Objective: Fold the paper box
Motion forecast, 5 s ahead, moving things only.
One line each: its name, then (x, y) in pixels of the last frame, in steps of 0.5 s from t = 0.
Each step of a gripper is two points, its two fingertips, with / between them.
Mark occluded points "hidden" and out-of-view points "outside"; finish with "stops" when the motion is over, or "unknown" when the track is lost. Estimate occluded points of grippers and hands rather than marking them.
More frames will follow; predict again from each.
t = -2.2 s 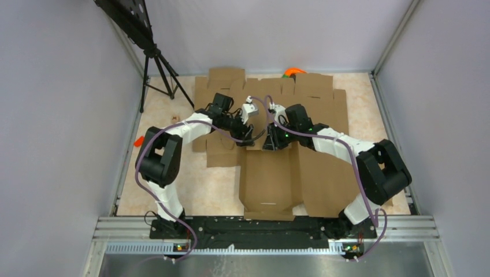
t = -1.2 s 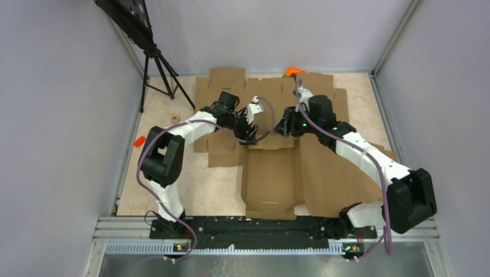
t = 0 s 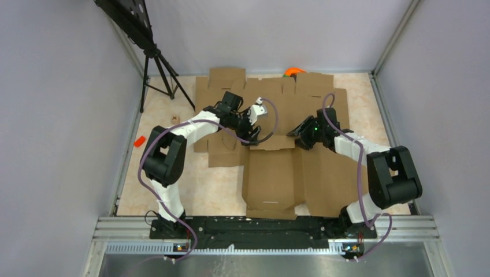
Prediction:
robot's right gripper: (288, 135)/(293, 142) (287, 134)/(289, 138) (283, 134)/(286, 137) (283, 134)/(285, 136) (281, 131)/(284, 136) (277, 125)/(288, 138) (293, 120)/(307, 130) (294, 142)/(310, 144) (291, 149)/(301, 148) (288, 150)/(296, 148) (284, 147)/(292, 147)

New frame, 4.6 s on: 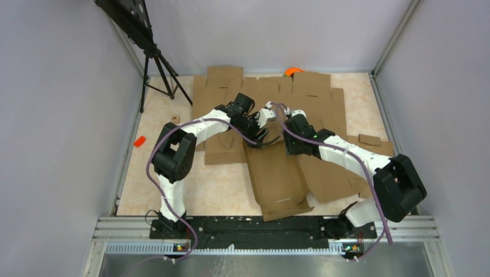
robot's left gripper: (257, 138)/(261, 148) (258, 139)/(263, 149) (258, 139)/(263, 149) (259, 139)/(263, 149) (259, 138)/(263, 148) (259, 138)/(264, 149) (260, 139)/(267, 152) (256, 127)/(266, 141) (228, 132)/(244, 135) (235, 146)/(249, 138) (239, 140)/(253, 130)
robot's right gripper: (288, 150)/(296, 148) (285, 146)/(294, 147) (288, 130)/(296, 131) (289, 133)/(298, 133) (287, 135)/(296, 134) stops

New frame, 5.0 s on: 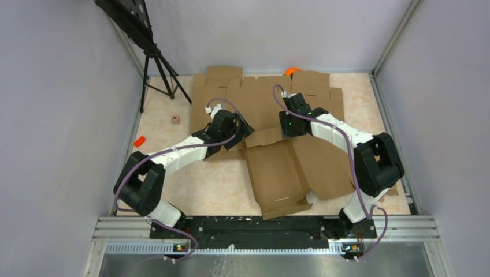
brown cardboard box with lid: (307, 170) (307, 170) (306, 170) (306, 170) (306, 170) (306, 170) (307, 169) (307, 169) (307, 166) (308, 162) (309, 157)
robot's left gripper: (239, 140)/(253, 130) (241, 142)/(252, 135) (245, 139)/(249, 136) (237, 140)/(253, 136) (244, 124)/(259, 133) (252, 132)/(260, 140) (254, 136)/(259, 142) (254, 136)/(259, 141) (257, 138)/(262, 144) (261, 143)/(261, 143) (257, 138)/(264, 145)
robot's right gripper: (283, 136)/(292, 134) (283, 136)/(292, 134) (283, 136)/(292, 134) (282, 136)/(291, 134) (282, 136)/(291, 134) (282, 136)/(291, 134) (280, 136)/(290, 134) (284, 135)/(290, 134) (285, 134)/(290, 134) (286, 137)/(290, 137) (298, 136)/(305, 136)

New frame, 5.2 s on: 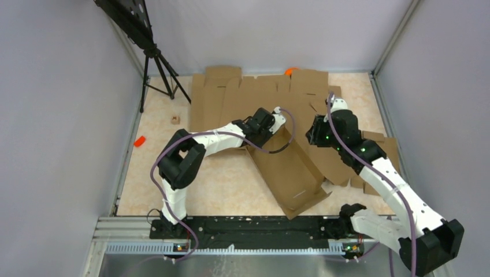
brown cardboard box with lid: (309, 155) (302, 136) (274, 104) (257, 128) (252, 135) (253, 136) (253, 136) (254, 135) (258, 137) stops
robot's left gripper: (260, 141)/(262, 142) (254, 140)/(254, 140) (236, 133)/(236, 133) (220, 160)/(220, 160) (218, 165)/(218, 165) (220, 165)/(220, 165) (220, 166)/(220, 166) (224, 166)/(224, 166) stops
robot's right gripper: (308, 134)/(315, 134) (319, 137)/(326, 138) (318, 138)/(324, 139) (307, 147)/(316, 148) (299, 155)/(312, 156) (298, 155)/(304, 155) (297, 151)/(297, 151) (287, 149)/(289, 149) (283, 149)/(290, 149) (310, 152)/(317, 156) (296, 158)/(304, 163)

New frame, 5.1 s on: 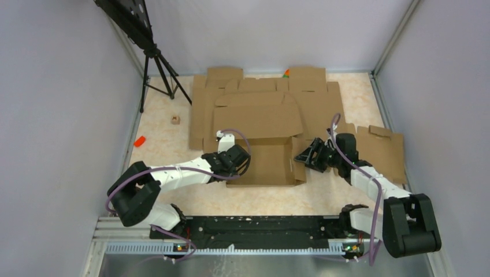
robot's left gripper: (227, 168)/(227, 168) (228, 169)/(228, 169) (228, 169)/(228, 169) (230, 169)/(230, 169) (231, 170)/(231, 170) (230, 171)/(230, 171) (229, 171)/(229, 171) (229, 172)/(229, 172) (229, 172)/(229, 172) (225, 172)/(230, 171) (215, 162)/(230, 161)
robot's right gripper: (295, 158)/(302, 163) (289, 157)/(296, 160) (286, 161)/(294, 161) (294, 165)/(298, 164) (297, 162)/(297, 162) (292, 162)/(303, 161) (294, 159)/(295, 159) (290, 158)/(302, 157) (289, 148)/(296, 148) (285, 147)/(297, 147) (293, 135)/(309, 137)

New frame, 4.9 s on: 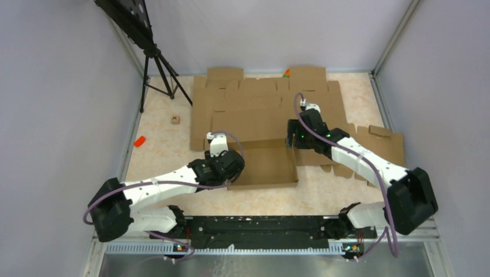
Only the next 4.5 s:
brown cardboard box with lid: (257, 139) (257, 139) (257, 139) (258, 138) (260, 137) (262, 136) (264, 136) (266, 136) stops
robot's left gripper: (218, 167)/(230, 165) (198, 150)/(220, 144) (197, 144)/(216, 135) (204, 138)/(221, 128) (211, 127)/(222, 122) (217, 125)/(226, 123) (226, 121)/(234, 119) (235, 124)/(244, 122) (237, 125)/(246, 123) (238, 124)/(240, 124)
robot's right gripper: (287, 141)/(303, 142) (299, 129)/(317, 133) (297, 120)/(313, 127) (294, 122)/(309, 129) (286, 118)/(294, 122) (281, 118)/(290, 119) (287, 117)/(292, 118) (286, 119)/(293, 119) (285, 122)/(294, 122) (284, 118)/(297, 118)

